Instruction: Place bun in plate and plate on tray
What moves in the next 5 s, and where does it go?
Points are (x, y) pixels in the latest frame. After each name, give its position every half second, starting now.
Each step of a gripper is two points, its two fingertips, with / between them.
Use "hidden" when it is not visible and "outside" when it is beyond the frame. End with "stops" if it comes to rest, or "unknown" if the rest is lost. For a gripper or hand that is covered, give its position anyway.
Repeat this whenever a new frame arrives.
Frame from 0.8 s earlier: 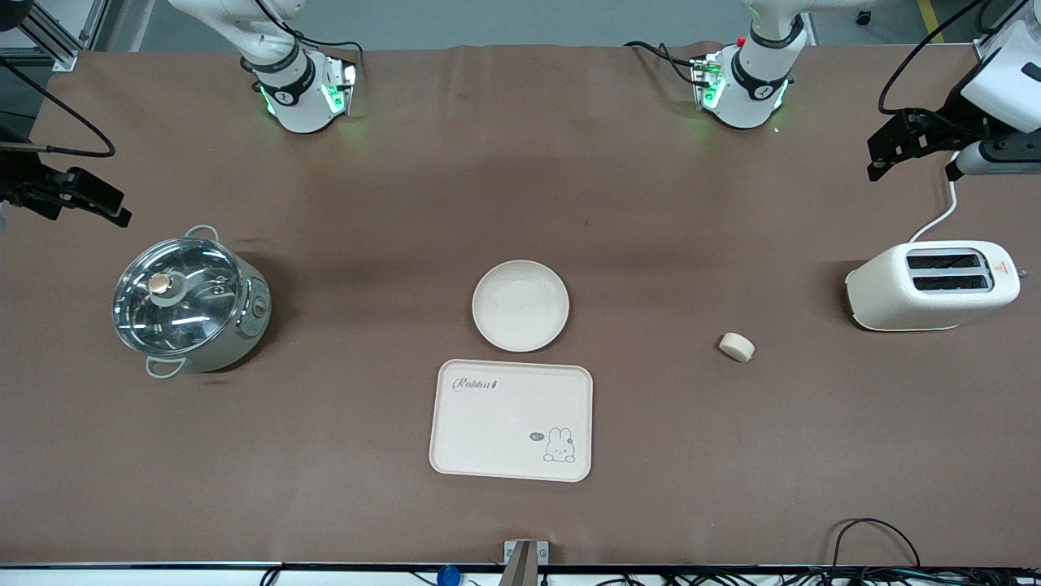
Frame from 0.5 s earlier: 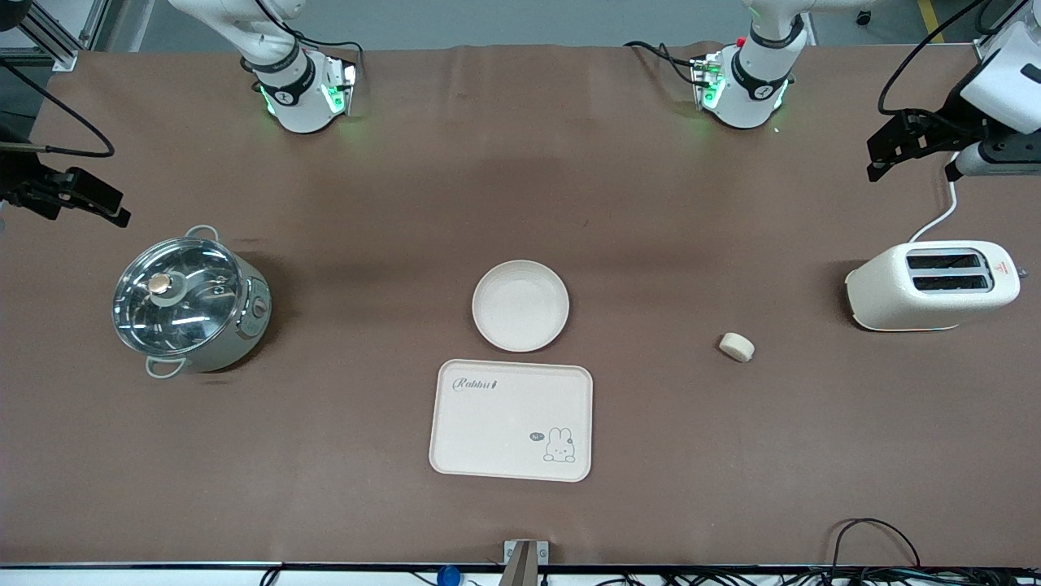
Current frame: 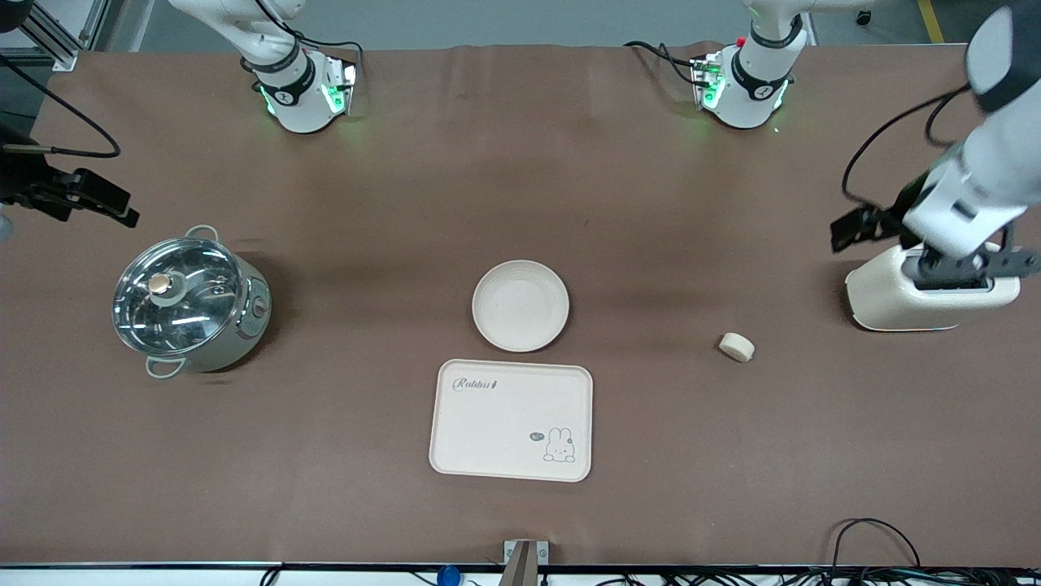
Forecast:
small white bun: (737, 347) (737, 347) (737, 347) (737, 347) (730, 343) (659, 326) (578, 308) (540, 306) (535, 308) (539, 313) (545, 320)
robot's left gripper: (836, 247)/(899, 244) (779, 327)/(825, 307) (747, 356)/(778, 327) (729, 361)/(753, 333) (728, 351)/(740, 337) (656, 337)/(665, 324) (562, 306)/(570, 292) (531, 311)/(540, 295) (535, 331)/(555, 296) (579, 340)/(604, 302) (681, 339)/(724, 309)
robot's right gripper: (80, 218)/(140, 223) (165, 266)/(216, 269) (280, 298)/(325, 308) (396, 297)/(435, 311) (442, 301)/(478, 311) (448, 302)/(483, 311) (461, 295)/(496, 301) (462, 295)/(496, 301) (461, 296)/(494, 302) (471, 300)/(489, 303) (481, 303)/(483, 303)

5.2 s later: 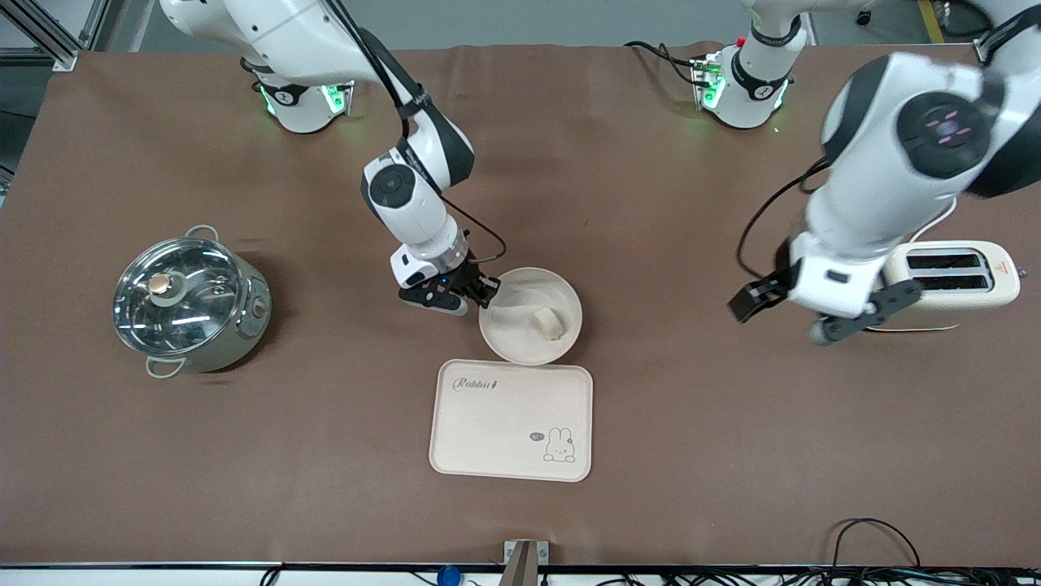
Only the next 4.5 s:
small white bun: (548, 324) (514, 395) (506, 424) (514, 428) (522, 431) stops
round cream plate: (530, 316) (496, 385) (489, 415) (498, 419) (507, 423) stops
robot's left gripper: (744, 315)/(796, 290) (868, 268)/(936, 251) (895, 227)/(966, 213) (898, 206)/(971, 197) (877, 176)/(948, 169) (868, 183)/(937, 179) stops
robot's right gripper: (486, 305)/(488, 305) (459, 352)/(460, 353) (448, 405)/(450, 406) (477, 395)/(479, 395) (464, 401)/(470, 403) (449, 390)/(483, 405) (356, 359)/(399, 383) (213, 321)/(265, 344) (74, 252)/(135, 269) outside/(68, 223)

